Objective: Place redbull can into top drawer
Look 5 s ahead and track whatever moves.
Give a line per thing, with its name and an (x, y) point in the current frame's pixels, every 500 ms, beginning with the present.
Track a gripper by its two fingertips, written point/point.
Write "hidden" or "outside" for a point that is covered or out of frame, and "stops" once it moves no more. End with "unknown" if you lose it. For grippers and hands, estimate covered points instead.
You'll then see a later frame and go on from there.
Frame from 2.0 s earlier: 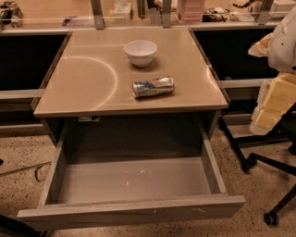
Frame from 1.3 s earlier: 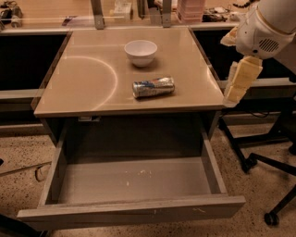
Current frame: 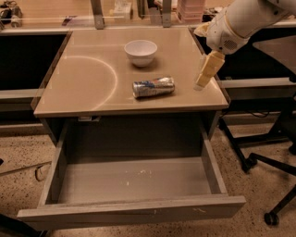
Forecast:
robot gripper with yellow fingers: (198, 88)/(195, 32) (185, 87)/(180, 37) (173, 86)/(166, 41) (170, 87)/(162, 44) (167, 91)/(159, 47) (165, 94)/(157, 51) (164, 95)/(156, 55) (163, 97)/(154, 59) (162, 99)/(153, 61) (161, 99)/(152, 64) (158, 97)/(152, 70)

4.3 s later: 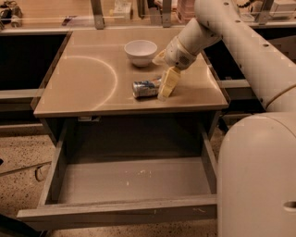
silver and blue Red Bull can: (153, 87) (153, 87) (153, 87) (153, 87) (153, 84) (151, 93) (150, 98) (151, 112) (149, 135) (147, 143) (145, 151)
robot gripper with yellow fingers: (161, 99)/(153, 62) (159, 98)/(152, 68) (156, 96)/(151, 74) (154, 94)/(151, 77) (154, 92)/(151, 76) (154, 101)/(150, 84) (153, 106)/(149, 88) (154, 120)/(150, 101) (151, 144)/(147, 125) (149, 152)/(146, 133) (146, 160)/(144, 141)

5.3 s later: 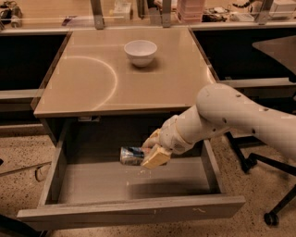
silver and blue Red Bull can: (144, 156) (138, 161) (137, 166) (137, 172) (137, 177) (138, 177) (140, 174) stops
robot gripper with yellow fingers: (145, 165)/(143, 146) (139, 169)/(139, 151) (137, 175)/(139, 157) (137, 180)/(140, 162) (138, 186)/(141, 168) (138, 186)/(141, 168) (139, 183)/(142, 163) (140, 190)/(147, 156) (141, 197)/(152, 148) (152, 188)/(168, 136) (166, 171)/(185, 120)

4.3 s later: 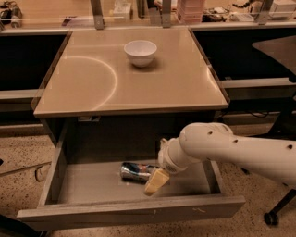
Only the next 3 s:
robot gripper with yellow fingers: (147, 193)/(162, 141) (162, 177)/(179, 126) (170, 166)/(189, 113) (175, 158)/(196, 102) (181, 150)/(203, 91) (187, 148)/(213, 87) (194, 147)/(222, 82)

